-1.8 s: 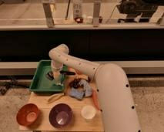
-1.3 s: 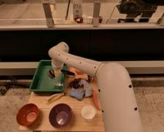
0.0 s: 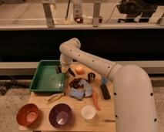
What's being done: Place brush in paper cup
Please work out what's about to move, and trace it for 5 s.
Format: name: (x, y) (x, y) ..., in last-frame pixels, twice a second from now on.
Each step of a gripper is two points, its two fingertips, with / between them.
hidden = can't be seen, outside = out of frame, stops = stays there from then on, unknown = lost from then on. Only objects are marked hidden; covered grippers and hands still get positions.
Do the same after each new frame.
black-handled dish brush: (65, 71) (64, 68) (67, 67) (69, 67) (71, 68) (71, 71) (72, 73) (75, 74) (78, 76) (81, 77) (84, 79)
robot's right gripper: (63, 66)/(63, 65) (66, 64)/(66, 63) (70, 63)/(70, 63) (73, 63)/(72, 62) (73, 65)/(73, 64) (74, 67)/(74, 66) (75, 69)/(75, 68) (79, 71)/(78, 70) (82, 73)/(82, 72) (85, 74)/(85, 73) (90, 75)/(90, 74)

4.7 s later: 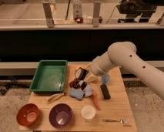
black-handled dish brush: (82, 77) (85, 80) (87, 82) (90, 85) (90, 86) (89, 89) (89, 90) (88, 92) (88, 95) (88, 98) (89, 100)
robot's right gripper: (86, 74)/(86, 73) (92, 76)/(92, 75) (94, 78)/(94, 77) (95, 82)/(94, 81) (94, 82)/(94, 81) (94, 84)/(93, 83) (94, 85)/(93, 84) (92, 88)/(92, 87) (92, 91)/(92, 90) (92, 94)/(92, 93) (93, 96)/(92, 94)

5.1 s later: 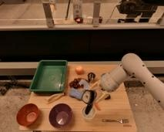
black-handled dish brush: (89, 100) (88, 101) (88, 103) (88, 104) (88, 104) (87, 104) (87, 104) (87, 104) (89, 103) (92, 103) (92, 103)
white paper cup: (88, 113) (88, 113) (88, 113) (88, 113) (88, 113) (89, 113) (89, 113) (89, 113) (89, 113) (92, 114) (92, 114)
robot's right gripper: (93, 96)/(92, 95) (92, 97)/(91, 96) (92, 98)/(91, 97) (92, 99)/(91, 98) (91, 99)/(91, 98) (91, 99)/(90, 98) (91, 101)/(89, 97) (95, 107)/(87, 91) (96, 109)/(85, 90) stops

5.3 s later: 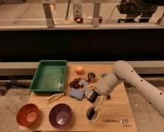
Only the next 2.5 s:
black-handled dish brush: (92, 103) (93, 101) (96, 96) (105, 95) (109, 97) (109, 98)
white paper cup: (92, 114) (92, 114) (92, 108) (102, 107) (111, 109) (114, 108)
blue scoop with black handle: (105, 86) (105, 86) (107, 86) (112, 86) (113, 86) (111, 85)
robot's right gripper: (96, 107)/(86, 88) (96, 104)/(86, 86) stops

